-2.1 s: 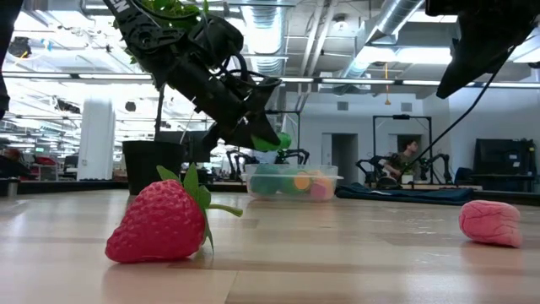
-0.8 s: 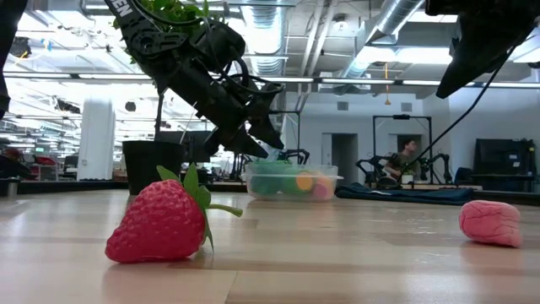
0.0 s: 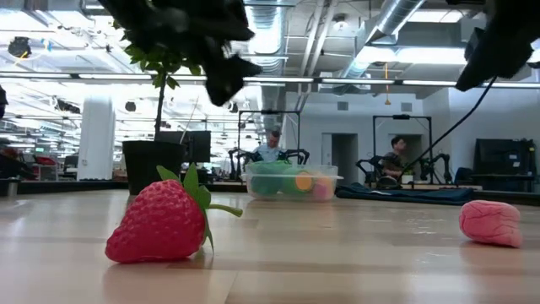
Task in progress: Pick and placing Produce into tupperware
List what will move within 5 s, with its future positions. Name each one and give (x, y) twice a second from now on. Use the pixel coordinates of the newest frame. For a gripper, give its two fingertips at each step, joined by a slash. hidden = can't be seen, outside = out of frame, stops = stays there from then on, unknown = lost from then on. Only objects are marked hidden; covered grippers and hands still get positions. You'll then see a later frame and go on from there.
pink wrinkled toy food: (490, 223) (490, 223) (490, 223) (490, 223) (483, 222) (476, 221) (473, 218) (470, 203) (437, 156) (397, 116) (358, 108)
robot's left gripper: (264, 71)/(258, 42) (154, 117)/(135, 87) (134, 125)/(116, 92) (128, 124)/(114, 90) (113, 127)/(96, 92) (114, 130)/(97, 97) (119, 132)/(103, 101) (121, 132)/(104, 102) (133, 135)/(117, 108) (153, 139)/(138, 120) (203, 117)/(194, 105)
robot's right gripper: (465, 79)/(460, 87) (531, 123)/(515, 138) outside outside/(500, 234) (495, 224)/(450, 224) (482, 220)/(440, 221) (472, 222)/(452, 224) (464, 208)/(450, 213) (413, 139)/(406, 147) (404, 125)/(401, 130) (340, 96)/(343, 101)

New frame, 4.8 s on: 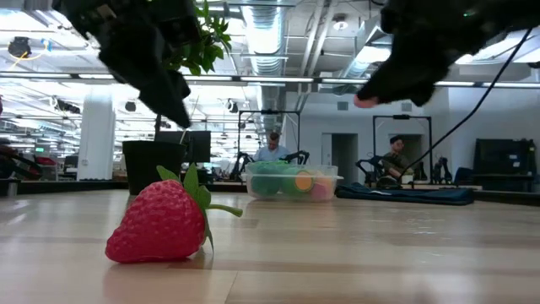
pink wrinkled toy food: (368, 99) (343, 121) (327, 143) (323, 153) (321, 159) (319, 170) (318, 178) stops
robot's left gripper: (185, 126)/(174, 111) (214, 113)/(209, 103) (211, 116)/(209, 105) (210, 117)/(211, 107) (212, 116)/(214, 108) (189, 122)/(180, 104) (167, 99)/(148, 72) (170, 143)/(159, 121) (192, 120)/(192, 87) (196, 124)/(194, 95) (188, 104)/(163, 62)
robot's right gripper: (361, 100)/(362, 105) (330, 114)/(333, 116) (314, 151)/(319, 152) (315, 155)/(320, 157) (306, 148)/(314, 152) (321, 142)/(327, 152) (406, 92)/(396, 112) (471, 70)/(452, 99) (486, 24)/(448, 49) outside/(478, 14) outside/(473, 26)

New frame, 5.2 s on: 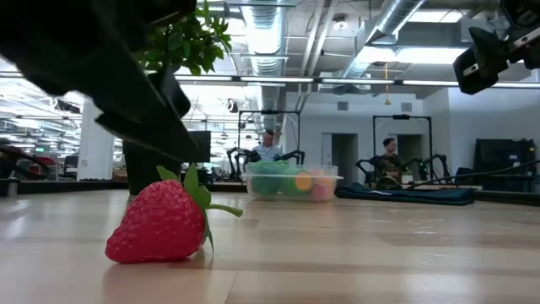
red toy strawberry: (165, 221) (155, 226) (158, 224) (171, 220) (271, 180) (339, 127) (329, 132) (309, 144) (293, 156) (296, 168) (298, 177)
robot's left gripper: (195, 140)/(165, 102) (225, 208)/(195, 188) (193, 240)/(155, 236) (191, 243)/(168, 246) (274, 197)/(280, 193) (349, 127)/(364, 123) (326, 133)/(339, 133) (295, 150)/(307, 154) (291, 153)/(303, 156) (290, 150)/(304, 153) (309, 129)/(327, 130)
robot's right gripper: (519, 1)/(472, 32) (517, 4)/(472, 37) (517, 8)/(472, 40) (517, 8)/(472, 40) (517, 8)/(472, 40) (517, 8)/(472, 40) (517, 8)/(472, 40) (514, 13)/(471, 44) (514, 17)/(471, 47) (514, 17)/(471, 47) (514, 24)/(471, 54)

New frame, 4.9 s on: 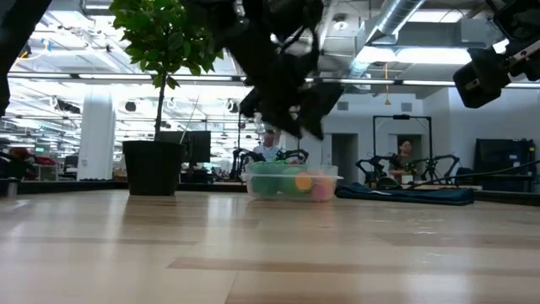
robot's left gripper: (298, 139)/(316, 141) (313, 101)/(331, 105) (307, 81)/(323, 69) (251, 38)/(257, 22) (219, 29)/(221, 15) (178, 34)/(177, 20) (159, 37)/(153, 20) (148, 43)/(140, 27) (134, 19)/outside (136, 31)/(116, 13) (139, 41)/(123, 26)
robot's right gripper: (515, 23)/(471, 53) (493, 35)/(457, 59) (481, 44)/(450, 67) (476, 46)/(447, 68) (457, 46)/(435, 67) (455, 1)/(434, 23) outside/(445, 9) outside/(452, 3) stops

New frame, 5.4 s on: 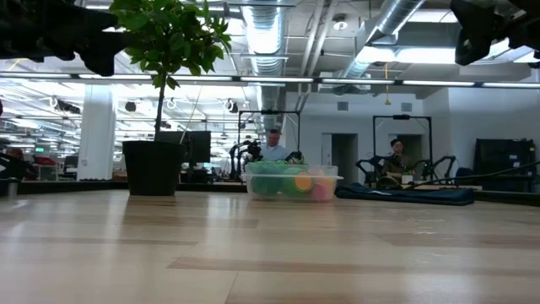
robot's left gripper: (135, 40)/(119, 24) (138, 39)/(123, 25) (142, 48)/(130, 37) (141, 45)/(129, 35) (141, 59)/(128, 48) (140, 69)/(125, 59) stops
robot's right gripper: outside/(453, 3) outside outside outside/(444, 8) (448, 44)/(427, 60) (444, 62)/(425, 75) stops

